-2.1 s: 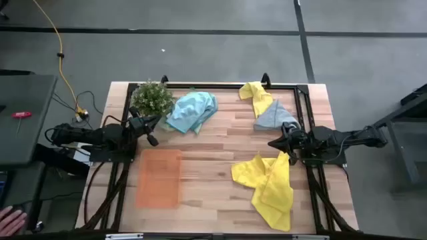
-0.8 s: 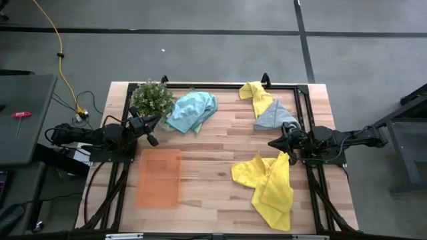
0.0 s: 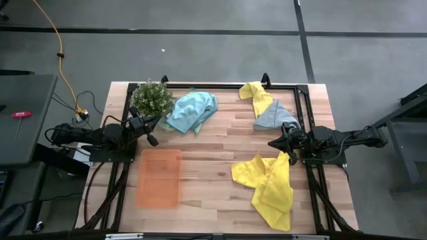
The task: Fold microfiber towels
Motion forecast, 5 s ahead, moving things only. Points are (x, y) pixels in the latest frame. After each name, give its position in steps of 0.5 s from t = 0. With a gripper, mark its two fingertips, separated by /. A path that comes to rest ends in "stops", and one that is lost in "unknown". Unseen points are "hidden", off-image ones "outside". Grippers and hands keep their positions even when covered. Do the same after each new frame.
robot's left gripper: (163, 116)/(163, 116) (163, 116)/(163, 116) (163, 116)/(163, 116) (163, 116)/(163, 116) (165, 122)/(165, 122) (165, 119)/(165, 120) (212, 146)/(213, 153) (237, 161)/(238, 168) (233, 161)/(235, 168) (232, 163)/(233, 168) (232, 165)/(233, 168)

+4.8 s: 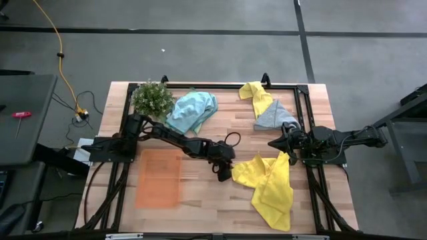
yellow microfiber towel: (256, 173) (253, 169) (249, 164) (247, 160) (248, 159) (248, 159) (248, 159) (248, 158) (233, 130) (219, 117) (223, 146)
yellow microfiber towel: (274, 195) (269, 191) (262, 185) (257, 181) (257, 181) (257, 181) (257, 181) (257, 181) (250, 170) stops
robot's left gripper: (233, 164)/(234, 169) (232, 161)/(232, 162) (232, 148)/(232, 148) (236, 151)/(236, 151) (237, 150)/(237, 150) (237, 150)/(237, 150) (238, 150)/(238, 150) (236, 150)/(236, 150) (211, 101)/(211, 101) (189, 110)/(189, 110) (191, 145)/(191, 145)
robot's right gripper: (267, 144)/(267, 144) (267, 144)/(267, 144) (267, 144)/(267, 144) (281, 125)/(281, 125) (261, 131)/(261, 131) (252, 142)/(254, 136) (247, 144)/(250, 138) (247, 141)/(247, 140) (242, 118)/(242, 118) (247, 130)/(247, 130) (254, 165)/(254, 165)

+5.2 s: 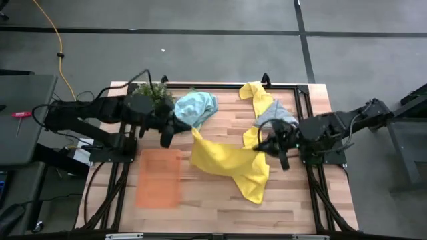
yellow microfiber towel: (224, 158) (229, 126) (222, 138) (222, 124) (224, 103) (223, 124) (225, 154) (225, 149) (224, 147) stops
robot's left gripper: (192, 126)/(192, 126) (185, 93)/(185, 93) (184, 136)/(184, 136) (186, 96)/(186, 96) (178, 81)/(178, 81) (185, 156)/(185, 156) (184, 174)/(184, 174) (193, 142)/(193, 142) (195, 137)/(195, 137) (193, 133)/(193, 133) (192, 131)/(193, 132)
robot's right gripper: (253, 145)/(253, 145) (259, 108)/(259, 108) (252, 140)/(252, 140) (255, 105)/(255, 105) (263, 90)/(263, 90) (253, 156)/(253, 156) (252, 182)/(252, 182) (248, 143)/(248, 143) (250, 133)/(250, 133) (250, 130)/(250, 130) (251, 129)/(251, 129)

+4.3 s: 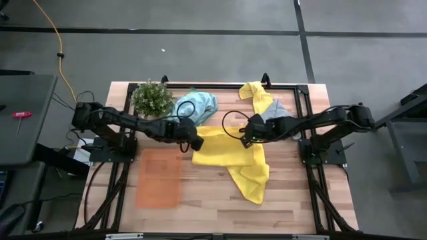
yellow microfiber towel: (249, 167) (249, 167) (249, 167) (249, 167) (249, 167) (249, 167) (249, 167) (249, 167) (266, 157) (272, 145) (272, 145)
robot's left gripper: (194, 135)/(194, 135) (192, 132)/(193, 132) (190, 126)/(193, 128) (197, 134)/(200, 139) (198, 161)/(198, 167) (196, 160)/(196, 165) (193, 162)/(193, 162) stops
robot's right gripper: (250, 131)/(250, 131) (251, 130)/(251, 130) (249, 126)/(251, 126) (249, 128)/(255, 122) (250, 142)/(255, 135) (249, 144)/(254, 136) (251, 167)/(252, 158) (254, 174)/(254, 174) (274, 154)/(274, 154) (283, 132)/(283, 132) (257, 133)/(257, 133)

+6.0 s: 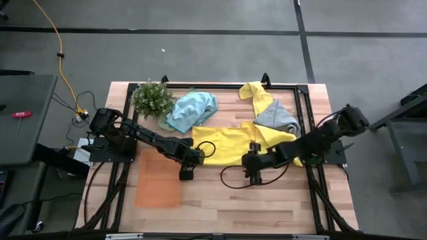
yellow microfiber towel: (222, 146) (222, 146) (222, 147) (224, 147) (224, 151) (225, 155) stops
robot's left gripper: (192, 164)/(192, 164) (192, 164)/(192, 164) (193, 163)/(193, 166) (195, 163)/(194, 167) (192, 171)/(192, 172) (195, 157)/(195, 157) (197, 151)/(197, 151) (199, 150)/(199, 150) (199, 145)/(200, 147) (198, 134)/(200, 140) (204, 157)/(202, 165)
robot's right gripper: (243, 171)/(243, 163) (246, 171)/(246, 164) (247, 167)/(247, 167) (249, 164)/(249, 164) (250, 178)/(250, 178) (249, 163)/(249, 163) (252, 156)/(252, 156) (252, 155)/(252, 155) (252, 152)/(253, 150) (250, 148)/(256, 142) (250, 164)/(253, 156)

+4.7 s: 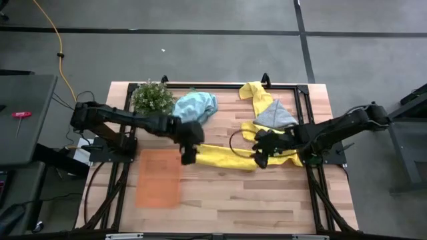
yellow microfiber towel: (225, 157) (225, 157) (226, 158) (227, 158) (227, 158) (226, 162) (225, 165) stops
robot's left gripper: (200, 148)/(199, 155) (202, 158)/(200, 165) (200, 158)/(198, 165) (200, 159)/(198, 166) (200, 160)/(198, 166) (199, 167)/(198, 174) (196, 173)/(195, 180) stops
robot's right gripper: (250, 158)/(253, 150) (249, 165)/(251, 157) (248, 171)/(249, 162) (251, 175)/(251, 166) (252, 175)/(252, 166) (252, 178)/(253, 169) (251, 177)/(251, 167) (259, 173)/(263, 166) (249, 167)/(255, 165) (244, 165)/(250, 165) (244, 162)/(249, 162)

